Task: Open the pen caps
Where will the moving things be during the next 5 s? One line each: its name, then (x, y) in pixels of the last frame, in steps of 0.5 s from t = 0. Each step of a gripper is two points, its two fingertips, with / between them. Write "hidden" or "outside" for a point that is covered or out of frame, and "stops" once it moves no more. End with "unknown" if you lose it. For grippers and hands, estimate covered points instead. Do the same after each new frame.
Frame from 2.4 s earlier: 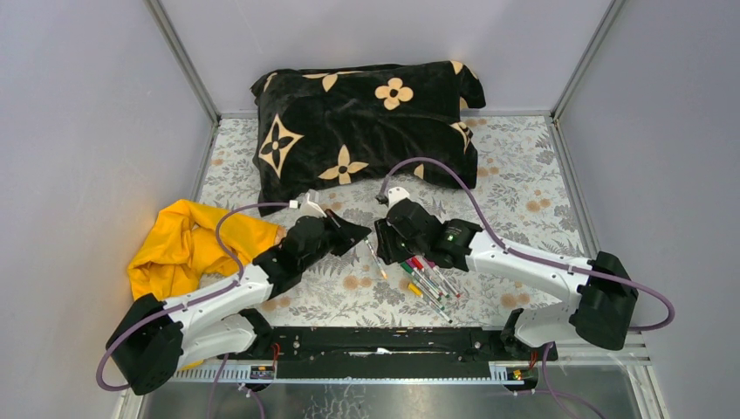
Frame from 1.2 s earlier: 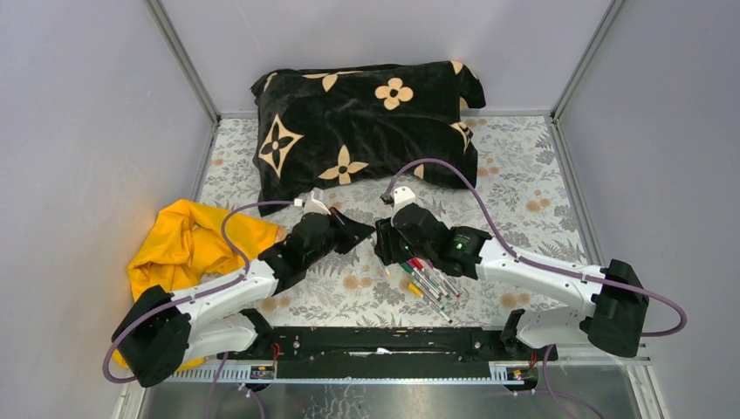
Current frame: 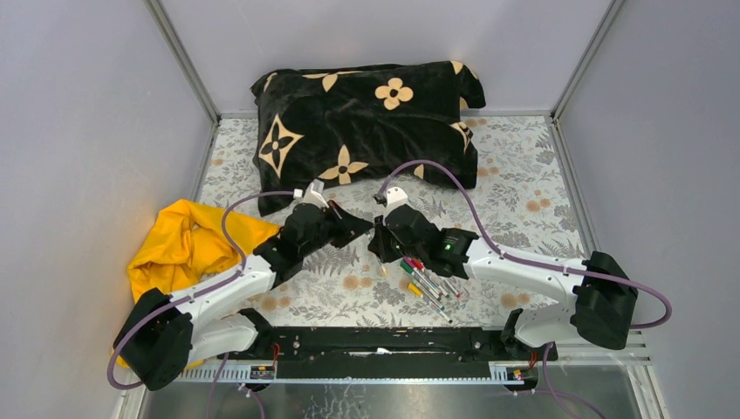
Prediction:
white pen body with orange end: (379, 253) (400, 274) (415, 254) (434, 244) (447, 238) (452, 238) stops
green pen cap: (372, 230) (344, 207) (334, 221) (333, 227) stops
robot's left gripper: (370, 223)/(370, 223) (343, 204)/(343, 204) (332, 216)/(332, 216) (327, 230)/(330, 228) (328, 229)/(333, 224) stops
robot's right gripper: (372, 247)/(372, 247) (391, 270)/(391, 270) (409, 245)/(409, 245) (437, 232)/(437, 232) (448, 234)/(448, 234) (449, 233)/(454, 232) (448, 235)/(458, 233) (434, 214)/(448, 212) (410, 232)/(425, 228) (407, 237)/(419, 233) (409, 237)/(413, 236)

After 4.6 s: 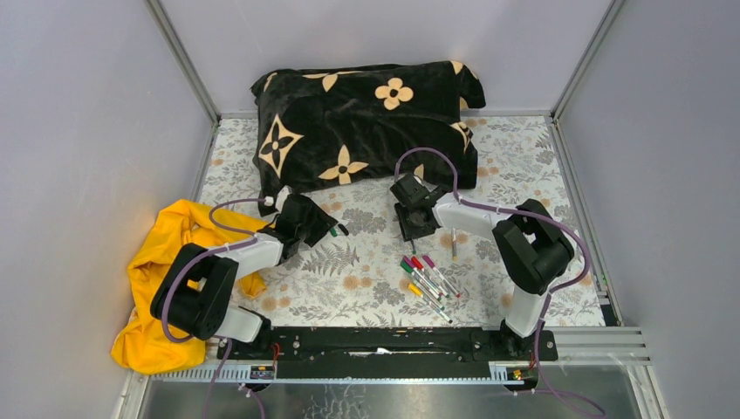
white pen body with dark tip: (410, 235) (412, 235) (423, 231) (436, 229) (457, 240) (461, 242) (461, 242) (461, 242) (461, 242) (461, 242) hidden
robot's right gripper: (408, 238)/(418, 235) (410, 237)/(412, 236) (413, 233)/(415, 233) (435, 229)/(437, 229) (458, 240)/(460, 240) (461, 242)/(463, 242) (460, 241)/(463, 241) (458, 242)/(467, 242) (459, 237)/(472, 236) (442, 264)/(455, 262) (439, 274)/(451, 272)

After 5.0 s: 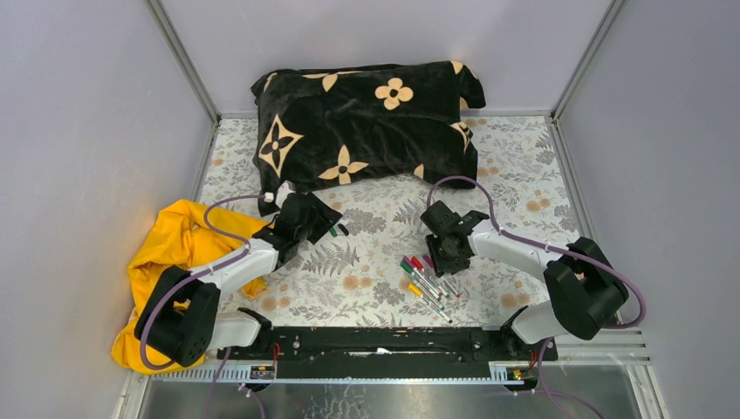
white pen body with magenta end: (445, 279) (445, 279) (445, 278) (421, 263) (399, 250) (390, 251) (382, 251) stops
magenta pen cap: (429, 262) (431, 258) hidden hidden (389, 227) (381, 228) (373, 229) stops
robot's left gripper: (329, 225)/(340, 214) (329, 224)/(340, 213) (328, 223)/(340, 211) (349, 219)/(359, 209) (368, 226)/(379, 218) (372, 226)/(381, 219) (375, 223)/(380, 219) stops
robot's right gripper: (439, 275)/(451, 272) (441, 277)/(446, 276) (445, 273)/(447, 272) (428, 248)/(430, 247) (393, 249)/(396, 248) (379, 248)/(381, 247) (377, 247)/(379, 246) (378, 247)/(380, 246) (376, 242)/(385, 239) (376, 244)/(385, 241) (379, 242)/(379, 242)

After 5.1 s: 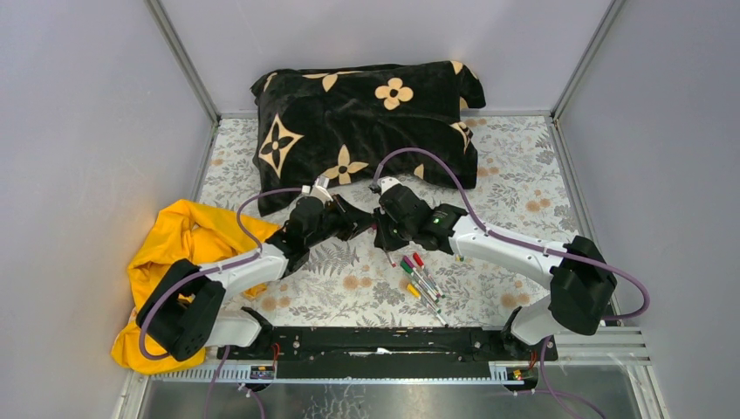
white pen body with magenta end: (384, 248) (395, 258) (412, 252) (438, 241) (445, 240) (448, 241) stops
magenta pen cap: (373, 227) (354, 213) (342, 218) (325, 231) stops
robot's left gripper: (376, 218)/(377, 217) (355, 203)/(356, 202) (344, 205)/(345, 204) (323, 227)/(324, 225) (320, 231)/(323, 229) (317, 231)/(323, 227) (315, 231)/(321, 226) (315, 231)/(320, 226) (314, 232)/(320, 227) (314, 228)/(321, 222) (320, 227)/(331, 217)
robot's right gripper: (379, 242)/(379, 242) (386, 252)/(386, 252) (404, 245)/(404, 245) (438, 232)/(438, 232) (445, 237)/(445, 237) (451, 240)/(451, 240) (451, 240)/(452, 240) (450, 238)/(453, 237) (449, 237)/(454, 236) (446, 227)/(453, 226) (428, 258)/(438, 254)

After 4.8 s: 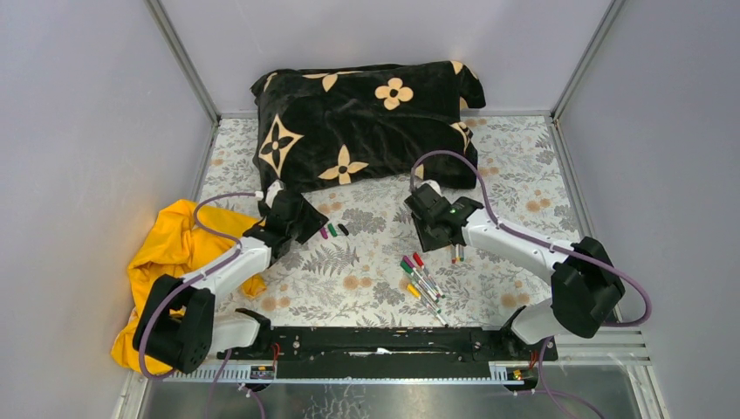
white pen body with red end: (431, 279) (431, 279) (431, 279) (433, 277) (434, 277) (434, 277) (432, 277) (426, 271) (409, 256) (397, 255) (393, 256)
red pen cap: (417, 259) (417, 259) hidden hidden hidden hidden hidden hidden (400, 235) (387, 233) (385, 235)
robot's left gripper: (317, 227)/(326, 218) (326, 231)/(339, 220) (327, 232)/(340, 220) (327, 230)/(341, 218) (328, 231)/(341, 219) (328, 232)/(341, 220) (327, 234)/(341, 222) (338, 230)/(350, 219) (364, 234)/(376, 226) (377, 235)/(388, 228) (383, 233)/(393, 227)
robot's right gripper: (428, 244)/(437, 241) (427, 271)/(437, 267) (425, 277)/(435, 273) (425, 276)/(435, 272) (427, 274)/(437, 269) (429, 277)/(439, 273) (430, 276)/(432, 275) (425, 265)/(427, 264) (408, 257)/(410, 256) (394, 253)/(396, 252) (390, 251)/(391, 251)

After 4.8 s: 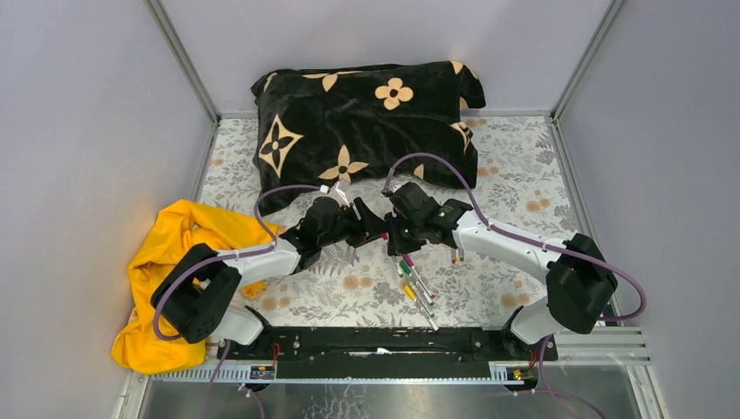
white pen body with red end: (393, 257) (392, 256) (391, 254) (390, 253) (390, 253) (390, 253) (389, 253) (388, 251) (392, 252) (401, 255) (420, 248)
red pen cap: (385, 236) (384, 234) (383, 232) (382, 232) (380, 233) (380, 232) hidden hidden (367, 212) (359, 213) (339, 227)
robot's left gripper: (382, 233)/(392, 226) (386, 230)/(392, 226) (388, 229)/(388, 229) (382, 227)/(382, 227) (381, 226)/(381, 226) (382, 227)/(382, 227) (383, 227)/(383, 227) (382, 225)/(382, 225) (377, 217)/(377, 217) (363, 203)/(363, 203) (336, 226)/(336, 226)
robot's right gripper: (390, 252)/(392, 252) (388, 251)/(390, 250) (388, 251)/(390, 250) (385, 243)/(393, 241) (384, 250)/(394, 246) (383, 250)/(392, 246) (381, 247)/(386, 244) (382, 245)/(384, 244) (379, 239)/(381, 238) (388, 251)/(390, 250) (418, 237)/(420, 237)

